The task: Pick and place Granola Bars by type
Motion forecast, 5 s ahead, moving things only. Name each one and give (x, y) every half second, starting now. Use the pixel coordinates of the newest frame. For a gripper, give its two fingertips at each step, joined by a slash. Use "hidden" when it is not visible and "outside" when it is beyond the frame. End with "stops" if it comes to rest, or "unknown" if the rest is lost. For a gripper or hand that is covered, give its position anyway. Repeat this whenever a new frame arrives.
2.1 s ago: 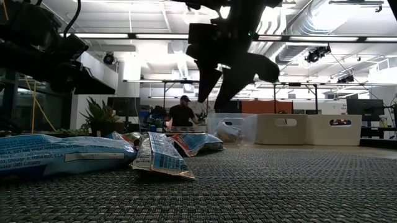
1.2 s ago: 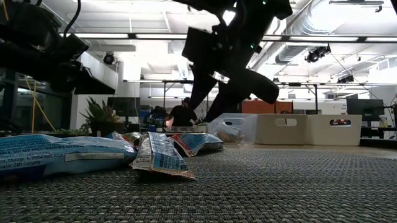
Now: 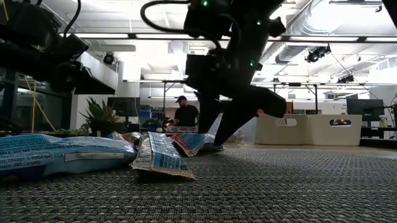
red and blue granola bar: (196, 144) (201, 141) (204, 141) (171, 95) (147, 61) hidden hidden hidden hidden (270, 105) (280, 123)
robot's right gripper: (215, 146)/(202, 137) (217, 157)/(207, 150) (214, 154)/(209, 151) (194, 127)/(193, 126) (121, 24)/(124, 29) outside outside (207, 21)/(211, 22) (255, 75)/(259, 75) (270, 114)/(274, 114) (273, 124)/(279, 124)

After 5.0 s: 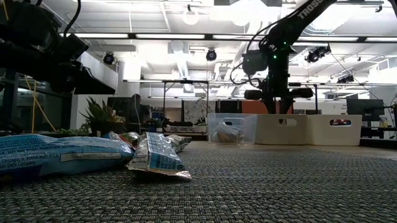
robot's right gripper: (273, 124)/(279, 124) (252, 111)/(261, 113) (206, 49)/(212, 56) (179, 1)/(183, 13) outside/(172, 15) (123, 31)/(134, 47) (116, 32)/(126, 49) (151, 39)/(164, 48) (149, 85)/(163, 90) (159, 102)/(180, 108) (153, 121)/(184, 128)

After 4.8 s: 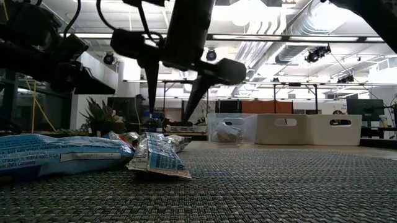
silver and purple granola bar: (172, 144) (172, 144) (172, 144) (174, 144) (173, 137) (166, 102) (156, 67) (156, 52) (189, 51) (230, 53) (272, 54)
robot's right gripper: (154, 114)/(184, 121) (153, 131)/(184, 137) (156, 149)/(187, 152) (164, 150)/(182, 152) (168, 150)/(177, 151) (162, 107)/(169, 108) (157, 64)/(162, 65) (152, 51)/(156, 52) (187, 36)/(190, 36) (239, 37)/(241, 36) (275, 51)/(277, 50)

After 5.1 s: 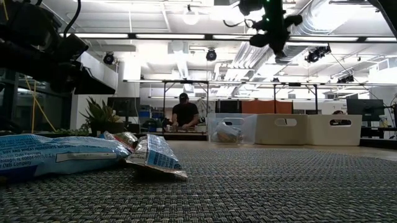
silver and purple granola bar: (280, 55) (302, 77) (325, 99) (319, 113) hidden hidden hidden hidden hidden hidden hidden
robot's right gripper: (279, 54)/(280, 53) (295, 74)/(297, 73) (330, 101)/(331, 100) (314, 122)/(315, 121) (311, 121)/(314, 118) (302, 106)/(306, 102) (228, 47)/(234, 52) outside outside outside (160, 32)/(178, 43)

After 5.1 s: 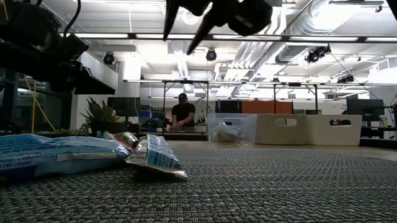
light blue Quaker granola bar: (56, 156) (56, 156) (56, 156) (56, 156) (56, 156) (56, 156) (56, 156) (56, 156) (54, 156) (50, 156) (46, 157)
red and green granola bar: (120, 142) (120, 142) (120, 142) (120, 142) (120, 142) (120, 142) (120, 142) (120, 142) (118, 142) (114, 142) (110, 143)
robot's right gripper: (168, 39)/(187, 50) (147, 52)/(171, 66) (153, 85)/(177, 95) (139, 106)/(161, 115) (141, 110)/(162, 117) (138, 110)/(174, 122) (112, 132)/(160, 149) (135, 143)/(180, 153) (130, 141)/(176, 153) (130, 157)/(172, 167) (136, 160)/(167, 167)

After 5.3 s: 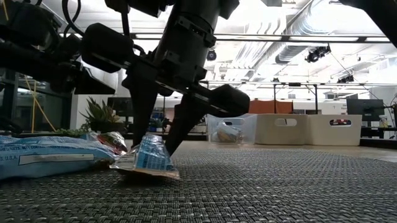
blue and silver granola bar: (148, 158) (139, 145) (103, 82) hidden hidden hidden hidden hidden (230, 96) (230, 111) (230, 125)
red and green granola bar: (107, 143) (101, 144) stops
robot's right gripper: (137, 157)/(161, 163) (127, 142)/(146, 149) (93, 75)/(105, 83) outside outside outside (140, 24)/(143, 29) (205, 81)/(209, 82) (224, 91)/(229, 91) (230, 116)/(234, 116) (231, 126)/(235, 126)

